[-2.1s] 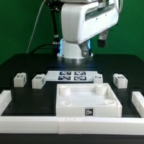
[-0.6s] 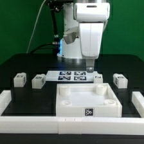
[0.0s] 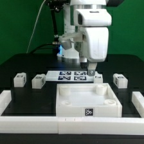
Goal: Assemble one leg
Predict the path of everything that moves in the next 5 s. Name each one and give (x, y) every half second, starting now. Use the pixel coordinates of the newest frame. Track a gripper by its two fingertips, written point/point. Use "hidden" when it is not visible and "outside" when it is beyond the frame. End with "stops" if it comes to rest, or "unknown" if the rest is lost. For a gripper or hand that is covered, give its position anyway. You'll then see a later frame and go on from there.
white square tabletop: (87, 101) (87, 101) (87, 101) (87, 101) (88, 100) (88, 100) (91, 100) (102, 103) (109, 104) stops
gripper: (89, 74)/(84, 68) (91, 78)/(82, 73) (91, 84)/(85, 78) (87, 93)/(82, 85) (86, 90)/(84, 87) (85, 89)/(85, 88) (85, 89)/(85, 88) (98, 93)/(97, 92) (105, 94)/(105, 93) (105, 96)/(104, 92) (106, 98)/(103, 90)

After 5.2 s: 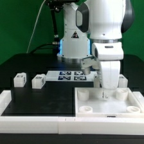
white table leg: (120, 81) (120, 81) (120, 81) (120, 81) (120, 81) (120, 81) (120, 81) (120, 81) (120, 81) (120, 79) (120, 75)
gripper: (106, 98)/(103, 90) (108, 85)/(106, 79) (107, 84)/(109, 78) (105, 81)/(120, 77) (115, 79)/(134, 77) (113, 78)/(133, 76) (114, 75)/(132, 74) (110, 79)/(128, 78) (110, 81)/(127, 80) (114, 81)/(122, 80) (114, 80)/(122, 80)

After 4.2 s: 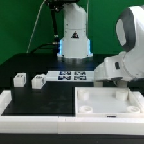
white table leg: (120, 81) (120, 77) (120, 74) (120, 73) (121, 72) (122, 62) (122, 64) (124, 71) (130, 75) (133, 77) (133, 84)
gripper: (111, 81)/(125, 80) (114, 81)/(122, 80) (114, 74)/(122, 73) (116, 75)/(124, 74) (115, 74)/(124, 73) (116, 62)/(125, 61) (114, 66)/(123, 65) (118, 73)/(129, 72) (123, 77)/(134, 76) (125, 78)/(136, 77) (127, 85)/(139, 84)

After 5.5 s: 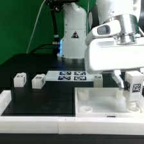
white table leg: (133, 89) (135, 91) (134, 95) (133, 95) (132, 95) (132, 95) (132, 95) (132, 95) (134, 95) stops
gripper: (126, 89)/(137, 88) (128, 91)/(139, 90) (127, 96)/(138, 94) (127, 96)/(138, 95) (120, 97)/outside (118, 90)/(143, 88) (118, 91)/(142, 87) (121, 91)/outside (126, 92)/(141, 88) (128, 91)/(140, 89) (129, 90)/(141, 92)

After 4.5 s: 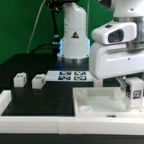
gripper: (128, 91)/(140, 89) (129, 90)/(141, 92) (131, 89)/(140, 92) (122, 89)/outside (121, 92)/outside (126, 93)/(141, 91) (128, 92)/(141, 93) (130, 91)/(141, 94) (128, 90)/(143, 95) (123, 91)/outside (123, 93)/outside

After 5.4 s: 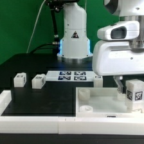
gripper: (124, 93)/outside (129, 92)/(142, 93) (130, 91)/(139, 94) (129, 90)/(142, 96) (124, 89)/outside (122, 91)/outside (123, 92)/outside (130, 91)/(143, 93) (132, 90)/(140, 94) (129, 89)/outside (123, 90)/outside

